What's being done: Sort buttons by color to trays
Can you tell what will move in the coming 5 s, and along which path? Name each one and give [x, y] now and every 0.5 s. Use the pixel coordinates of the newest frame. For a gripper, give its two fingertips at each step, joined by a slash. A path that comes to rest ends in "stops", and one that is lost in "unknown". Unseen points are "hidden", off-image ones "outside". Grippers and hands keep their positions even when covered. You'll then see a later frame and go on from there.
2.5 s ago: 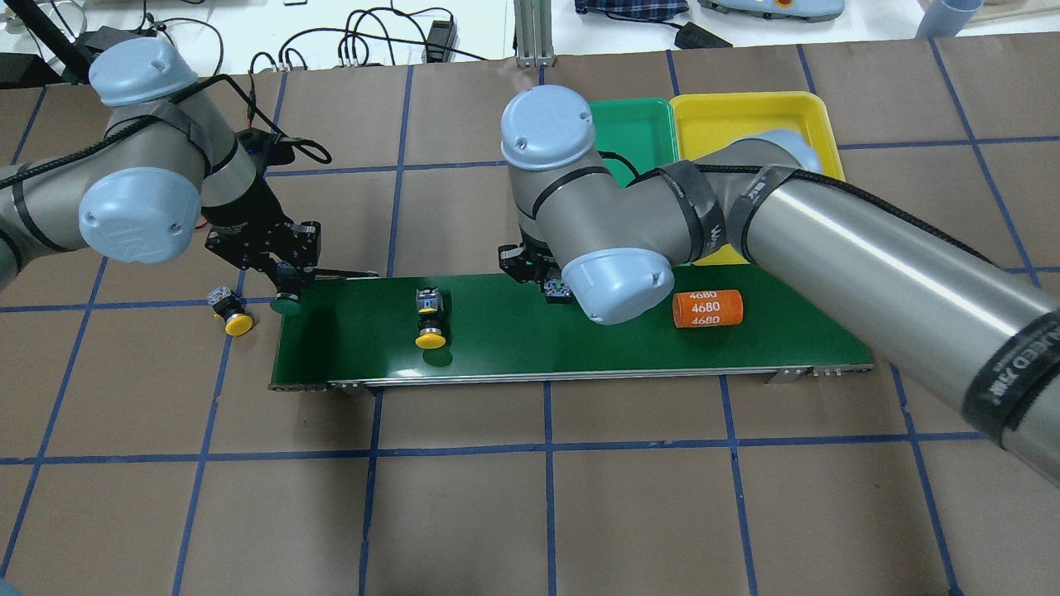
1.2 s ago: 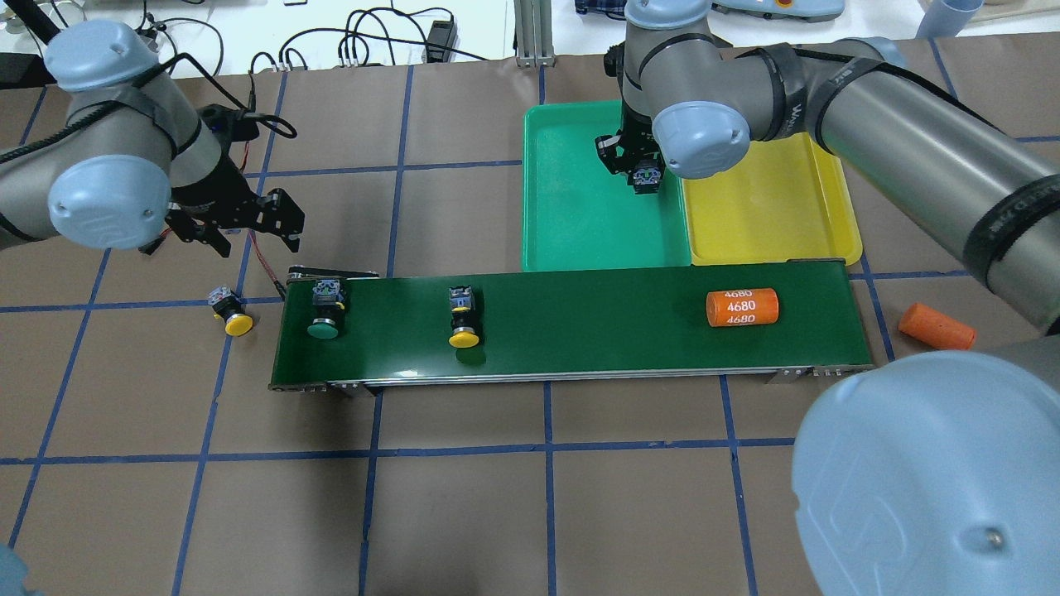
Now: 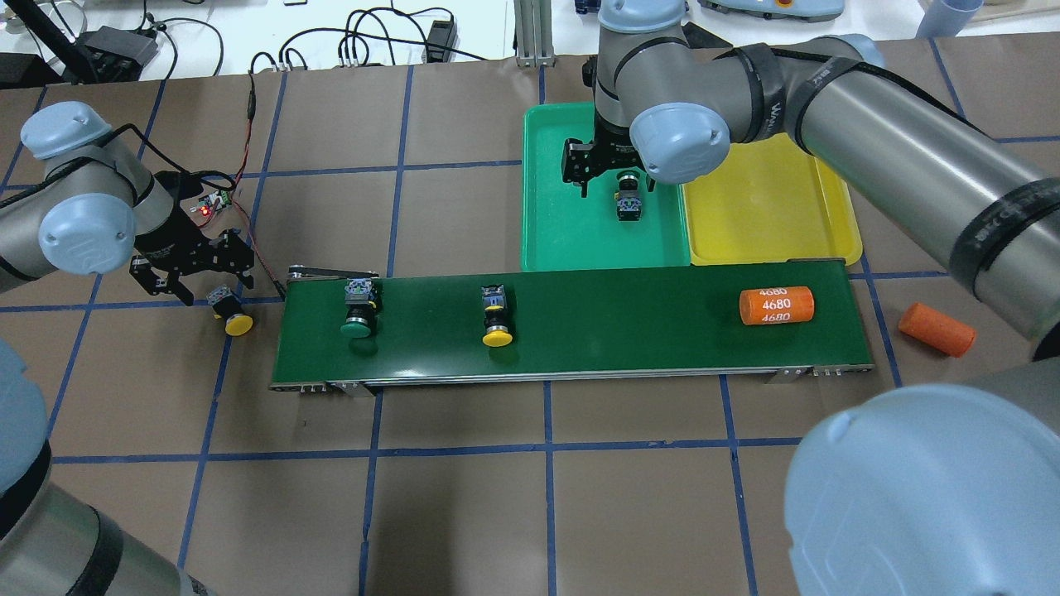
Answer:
green push button: [358, 308] [371, 308] [384, 308] [396, 307] [408, 306] [421, 306] [433, 306] [446, 306] [458, 305] [470, 305] [482, 305]
yellow push button: [495, 316] [508, 315] [521, 315] [533, 315] [545, 314] [557, 310] [600, 267] [676, 218] [760, 186] [779, 190] [778, 195]
yellow push button: [230, 311] [222, 299] [217, 288] [260, 291] [298, 296] [309, 311] [327, 311] [341, 311] [352, 311] [364, 311] [376, 310]
orange cylinder marked 4680: [777, 305] [790, 305] [803, 305] [815, 304] [825, 303] hidden [861, 301] [876, 299] [891, 294] [898, 295] [899, 296]
plain orange cylinder: [937, 329] [937, 329] [937, 329] hidden hidden hidden [937, 329] [945, 323] [963, 308] [971, 300] [970, 300]
robot's left gripper: [195, 300]/[250, 285] [210, 314]/[251, 301] [205, 284]/[231, 277] [267, 259]/[295, 259] [298, 287]/[323, 292] [302, 302]/[328, 306] [266, 260]/[325, 272] [219, 212]/[287, 224] [189, 227]/[269, 231] [185, 236]/[268, 236] [204, 238]/[285, 237]
robot's right gripper: [587, 192]/[647, 187] [542, 238]/[604, 232] [535, 269]/[600, 265] [515, 301]/[577, 296] [520, 315]/[575, 310] [539, 303]/[569, 299] [575, 267]/[597, 263] [668, 198]/[691, 192] [750, 175]/[771, 167] [770, 181]/[791, 173] [752, 186]/[807, 167]

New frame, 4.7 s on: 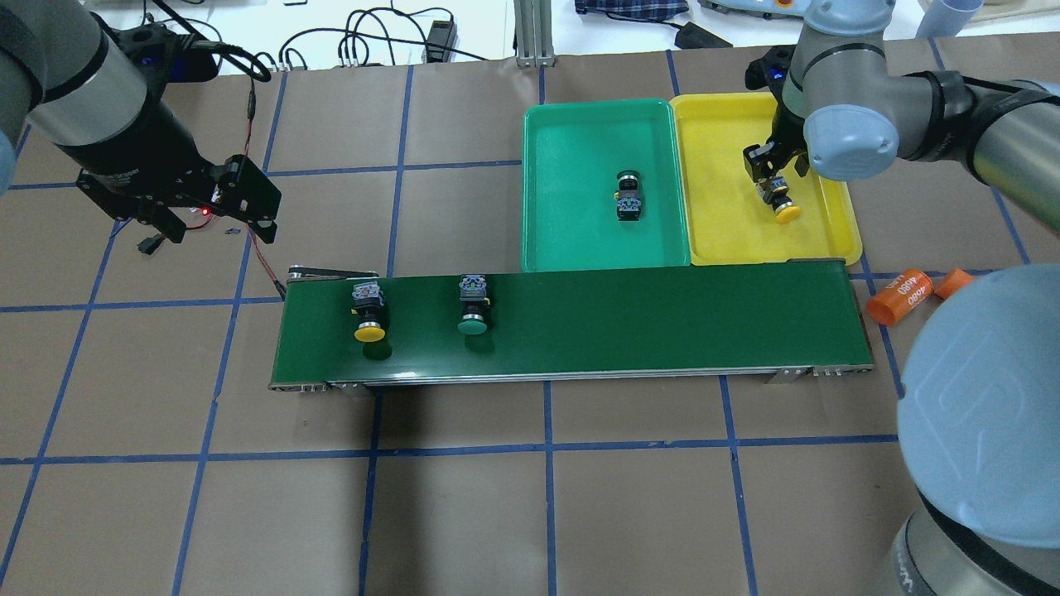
green push button: [474, 305] [486, 305] [498, 304] [510, 303] [522, 303] [534, 303] [546, 302] [557, 300] [567, 298] [587, 269] [612, 199]
yellow push button: [368, 311] [380, 310] [392, 310] [404, 310] [418, 310] [428, 310] [440, 310] [453, 309] [466, 308] [478, 308] [491, 307]
robot's left gripper: [186, 236]/[270, 236] [215, 238]/[296, 238] [235, 240]/[315, 242] [234, 242]/[314, 246] [225, 254]/[304, 260] [188, 252]/[272, 263] [193, 258]/[275, 269] [195, 263]/[277, 274] [195, 264]/[277, 274] [198, 265]/[280, 275] [216, 266]/[297, 272]
robot's right gripper: [768, 183]/[795, 173] [740, 186]/[798, 170] [659, 202]/[722, 198] [580, 227]/[645, 228] [528, 256]/[594, 257] [530, 286]/[591, 284] [526, 292]/[587, 290] [528, 293]/[586, 288] [551, 287]/[577, 283] [571, 258]/[598, 254] [594, 181]/[621, 176]

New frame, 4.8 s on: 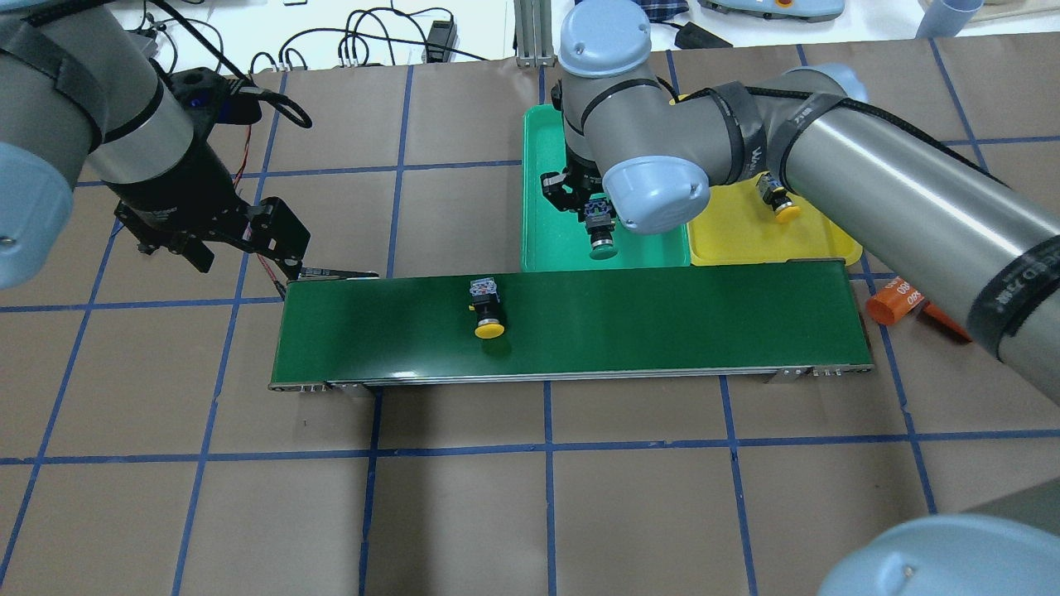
green push button: [600, 228] [630, 153] [631, 140] [614, 136] hidden [614, 136] [614, 136] [614, 136] [614, 136] hidden [614, 136]
yellow push button: [485, 308] [500, 306] [513, 306] [525, 306] [538, 306] [551, 305] [565, 305] [578, 305] [587, 306] [606, 295] [651, 239]
robot's left gripper: [213, 266]/[294, 273] [215, 266]/[296, 271] [218, 268]/[298, 273] [234, 288]/[310, 295] [225, 289]/[300, 301] [234, 271]/[310, 283] [244, 272]/[319, 282] [244, 269]/[319, 279] [246, 269]/[321, 279] [242, 266]/[316, 277] [232, 257]/[310, 268]
robot's right gripper: [584, 214]/[611, 211] [615, 143]/[641, 138] [616, 132]/[642, 127] [596, 143]/[649, 134] [556, 183]/[616, 174] [553, 273]/[616, 265] [567, 323]/[632, 316] [554, 313]/[615, 307] [560, 305]/[609, 298] [585, 297]/[612, 291] [630, 240]/[658, 232]

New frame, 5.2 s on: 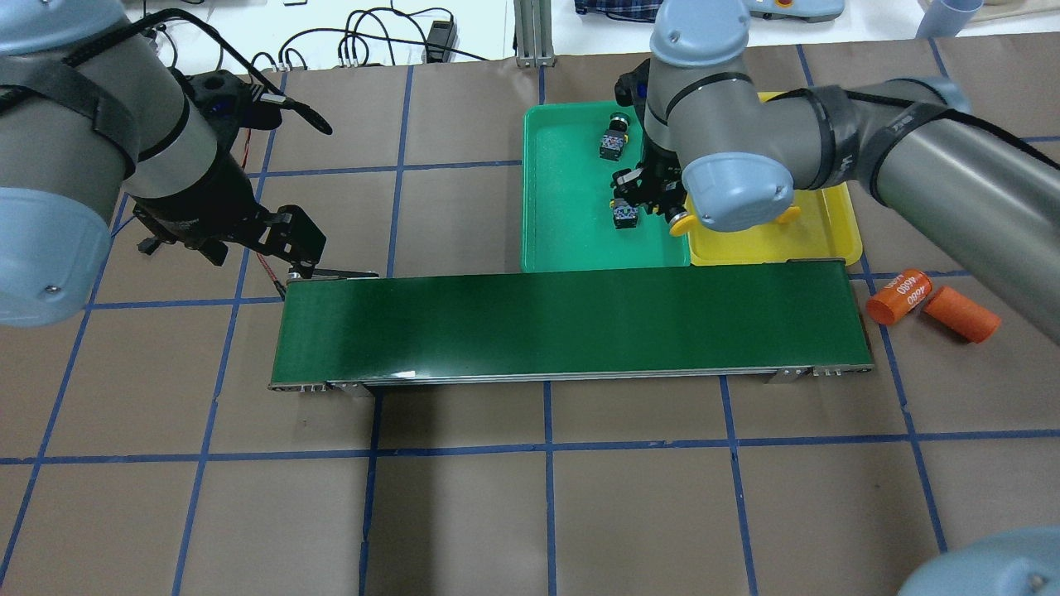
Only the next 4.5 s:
yellow push button: [672, 209] [707, 168] [731, 163] [737, 170] [734, 185] stops
robot's left gripper: [227, 260]/[307, 271] [226, 283]/[308, 294] [235, 287]/[317, 297] [245, 288]/[326, 296] [241, 290]/[322, 299] [241, 291]/[322, 300] [237, 289]/[318, 299] [224, 288]/[306, 300] stops
robot's right gripper: [650, 207]/[678, 198] [684, 168]/[711, 159] [707, 167]/[732, 159] [714, 173]/[738, 166] [714, 170]/[763, 157] [719, 153]/[775, 138] [739, 134]/[804, 119] [757, 145]/[841, 139] [722, 194]/[812, 191] [720, 201]/[812, 196]

